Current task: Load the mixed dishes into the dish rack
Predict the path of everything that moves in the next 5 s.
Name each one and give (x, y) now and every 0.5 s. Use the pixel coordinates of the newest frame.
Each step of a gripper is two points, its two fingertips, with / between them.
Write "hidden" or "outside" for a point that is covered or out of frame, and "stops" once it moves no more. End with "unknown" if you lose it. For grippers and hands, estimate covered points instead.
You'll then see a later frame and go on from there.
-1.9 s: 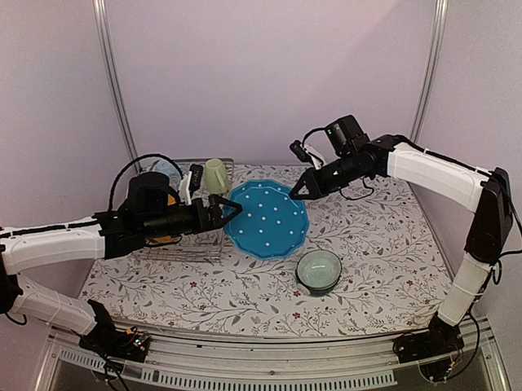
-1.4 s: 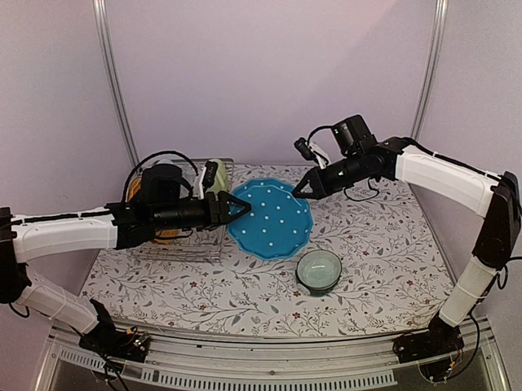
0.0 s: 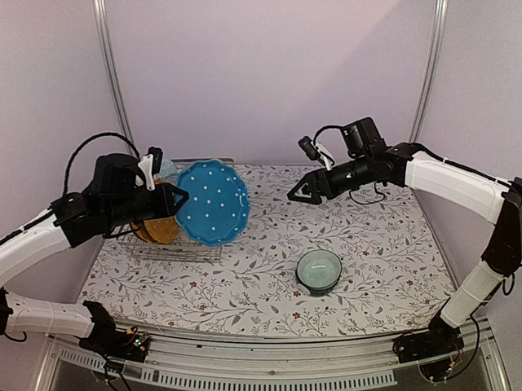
blue polka dot plate: (211, 202) (163, 180) (161, 188) (162, 194) (164, 200) (167, 208) stops
robot's left gripper: (181, 195)/(186, 194) (137, 174)/(144, 174) (144, 177)/(150, 177) (147, 179)/(153, 180) (150, 185)/(156, 186) (156, 200)/(162, 201) (148, 201)/(162, 202) (147, 199)/(167, 201) (145, 177)/(174, 173) (150, 183)/(179, 180) (152, 184)/(181, 182)
robot's right gripper: (290, 196)/(303, 191) (289, 198)/(303, 192) (290, 200)/(304, 194) (290, 201)/(304, 194) (290, 203)/(304, 197) (291, 205)/(305, 199) (304, 222)/(322, 215) (320, 237)/(339, 232) (327, 255)/(340, 251) (330, 264)/(337, 261) (333, 259)/(334, 258)

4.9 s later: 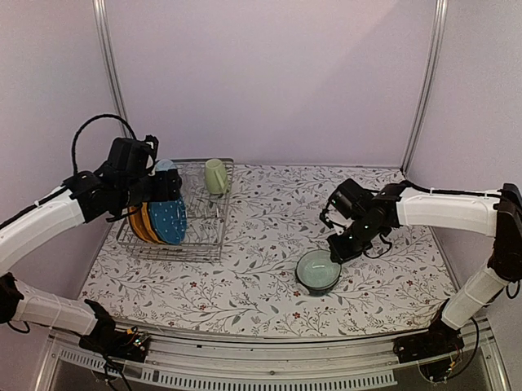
pale green bowl: (318, 270) (317, 266) (303, 227) (287, 206) (288, 204) (289, 205) (290, 206) (265, 198) (214, 178) (195, 177) (199, 185)
robot's left gripper: (152, 184)/(181, 182) (152, 185)/(182, 183) (181, 191)/(208, 188) (239, 201)/(256, 196) (268, 219)/(280, 212) (277, 220)/(285, 212) (279, 220)/(284, 214) (269, 221)/(278, 216) (200, 176)/(222, 182) (175, 170)/(190, 187) (183, 176)/(191, 194)
robot's right gripper: (333, 259)/(334, 258) (333, 257)/(334, 256) (317, 217)/(318, 216) (300, 195)/(301, 195) (301, 192)/(302, 191) (301, 195)/(302, 194) (301, 195)/(302, 194) (294, 198)/(306, 190) (295, 202)/(312, 192) (296, 213)/(312, 202) (301, 222)/(316, 211)

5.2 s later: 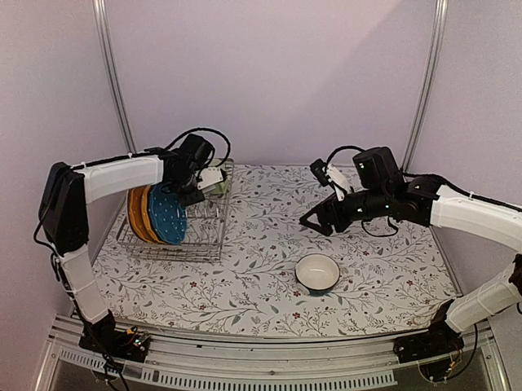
pale green bowl: (201, 188) (203, 195) (202, 198) (201, 202) (201, 205) stops
robot's left gripper: (187, 180)/(193, 199) (187, 186)/(191, 205) (187, 187)/(191, 206) (186, 196)/(188, 216) (186, 198)/(188, 218) (186, 199)/(188, 218) (184, 197)/(187, 219) (179, 194)/(183, 219) (172, 168)/(188, 200) (196, 163)/(219, 195) (229, 191)/(243, 232)
robot's right gripper: (301, 221)/(316, 210) (301, 224)/(317, 212) (302, 225)/(317, 214) (302, 226)/(317, 214) (302, 229)/(318, 217) (302, 230)/(318, 218) (303, 231)/(318, 219) (305, 230)/(321, 219) (320, 254)/(338, 245) (330, 273)/(340, 269) (329, 265)/(330, 265)

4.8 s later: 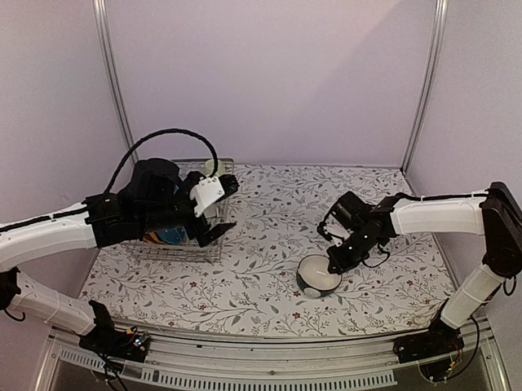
dark teal and white bowl: (319, 276) (309, 274) (297, 283) (291, 287) (290, 290) (290, 291) (292, 291) (293, 292) (290, 296) (271, 286) (237, 236)
robot's left gripper: (218, 187)/(235, 225) (237, 198)/(247, 241) (278, 247)/(266, 293) (288, 269)/(266, 309) (295, 268)/(275, 307) (292, 269)/(276, 308) (289, 265)/(274, 302) (288, 269)/(276, 301) (287, 274)/(273, 302) (273, 271)/(259, 298) (239, 220)/(232, 249)
robot's right gripper: (332, 269)/(332, 269) (324, 261)/(325, 260) (297, 280)/(298, 280) (292, 280)/(292, 280) (290, 285)/(290, 284) (288, 285)/(288, 285) (288, 283)/(288, 282) (288, 284)/(289, 283) (288, 284)/(288, 282) (291, 273)/(294, 268) (305, 238)/(309, 234)

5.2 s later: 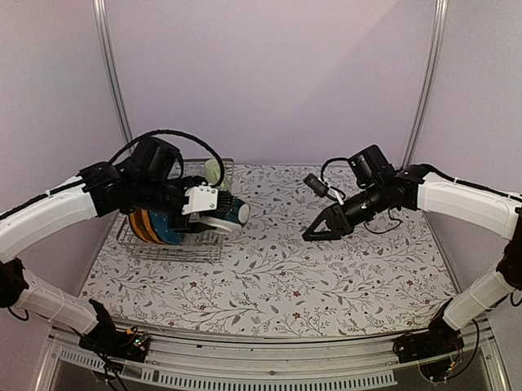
dark teal and white bowl: (223, 214) (196, 209) (197, 218) (198, 227) (199, 227) (199, 227) (200, 227) stops
robot's left gripper: (216, 198)/(214, 227) (190, 198)/(191, 220) (190, 212)/(191, 231) (192, 219)/(193, 237) (192, 221)/(194, 237) (192, 218)/(195, 237) (191, 215)/(195, 235) (191, 211)/(195, 233) (190, 205)/(195, 230) (190, 203)/(196, 229) (190, 196)/(197, 222)
robot's right gripper: (304, 238)/(309, 234) (304, 244)/(307, 241) (304, 246)/(307, 242) (304, 246)/(307, 243) (304, 248)/(307, 244) (303, 249)/(307, 245) stops

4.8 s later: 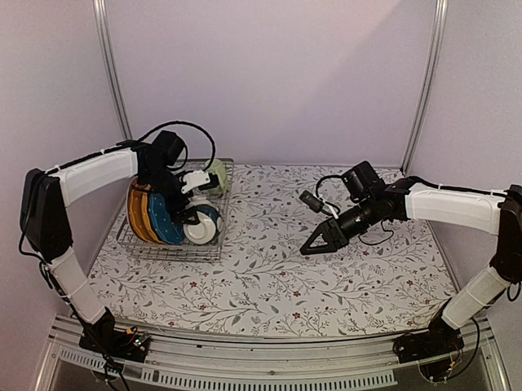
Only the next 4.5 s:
robot's left gripper: (191, 197)/(198, 223) (187, 195)/(195, 219) (187, 193)/(196, 217) (184, 187)/(195, 211) (181, 169)/(194, 193) (156, 149)/(184, 157) (130, 146)/(159, 141) (122, 145)/(156, 141) stops
robot's right gripper: (302, 252)/(305, 249) (302, 252)/(305, 249) (302, 252)/(305, 249) (302, 252)/(306, 249) (303, 252)/(307, 248) (310, 209)/(334, 199) (332, 170)/(363, 164) (347, 159)/(379, 154) stops

